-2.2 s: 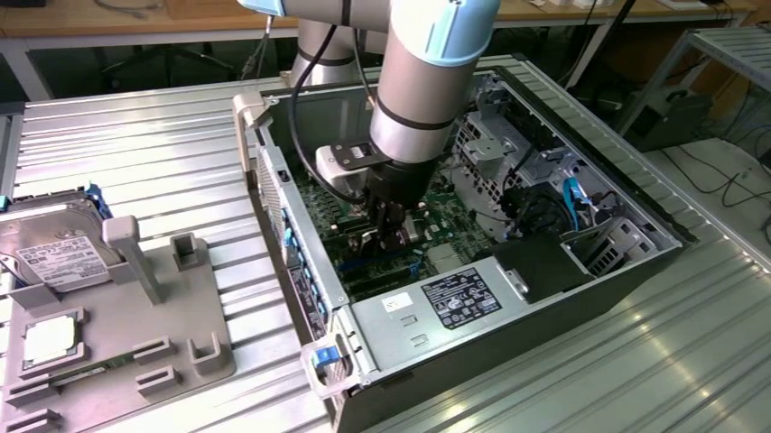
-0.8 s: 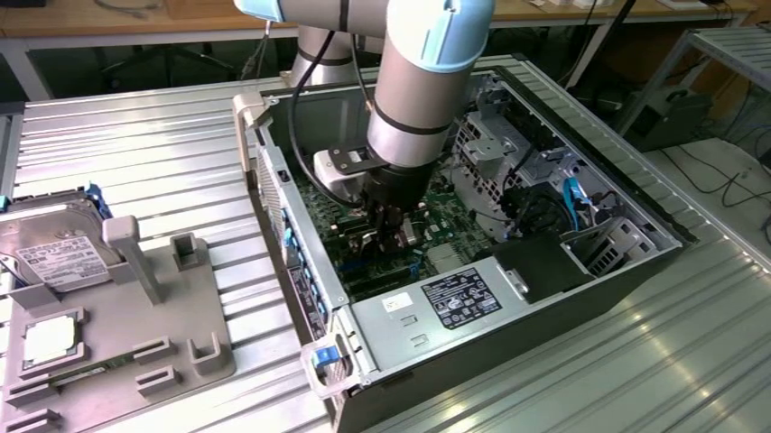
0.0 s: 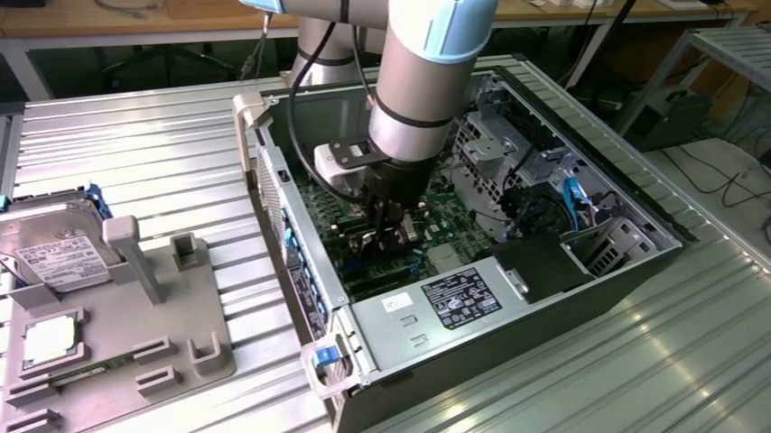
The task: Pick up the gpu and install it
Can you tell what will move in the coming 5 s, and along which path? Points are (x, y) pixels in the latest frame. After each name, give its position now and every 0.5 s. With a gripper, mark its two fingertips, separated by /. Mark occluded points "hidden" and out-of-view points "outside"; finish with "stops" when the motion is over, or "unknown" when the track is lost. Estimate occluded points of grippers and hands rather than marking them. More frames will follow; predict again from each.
gripper: (373, 235)/(380, 251) (375, 226)/(383, 242) (378, 219)/(386, 235) (380, 214)/(388, 229) (383, 219)/(385, 223) (384, 221)/(384, 221) (384, 221)/(384, 221) (384, 221)/(384, 221) (380, 221)/(380, 221) (369, 223)/(369, 224) (355, 226)/(355, 226)

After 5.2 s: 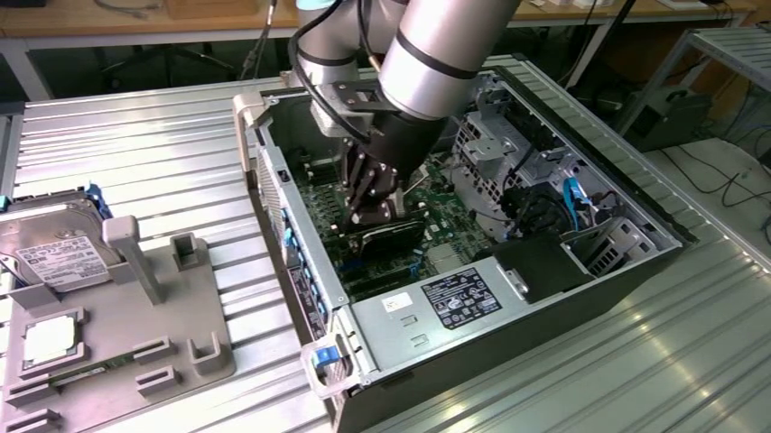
gripper: (350, 227)/(350, 227) (338, 227)/(338, 228) (331, 226)/(332, 227) (323, 228)/(323, 228) (320, 226)/(320, 226) (320, 224)/(320, 224) (320, 224)/(320, 225) (320, 225)/(320, 225) (318, 227)/(318, 227) stops

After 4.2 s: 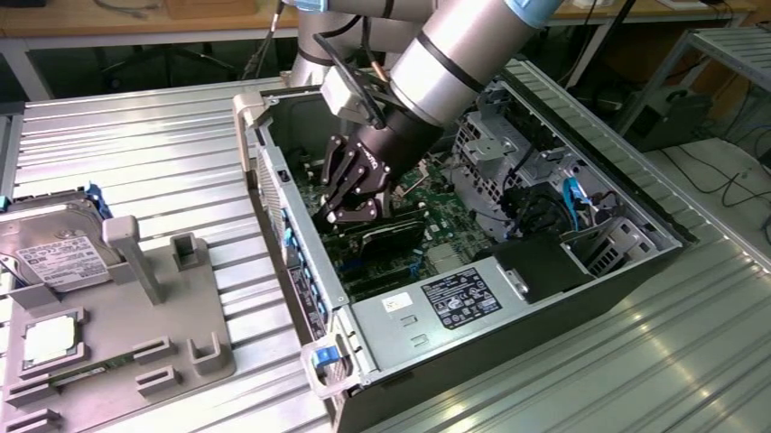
gripper: (318, 228)/(318, 228) (317, 229)/(317, 230) (317, 232)/(317, 232) (317, 234)/(318, 234) (319, 233)/(319, 234) (324, 234)/(325, 234) (333, 234)/(333, 234) stops

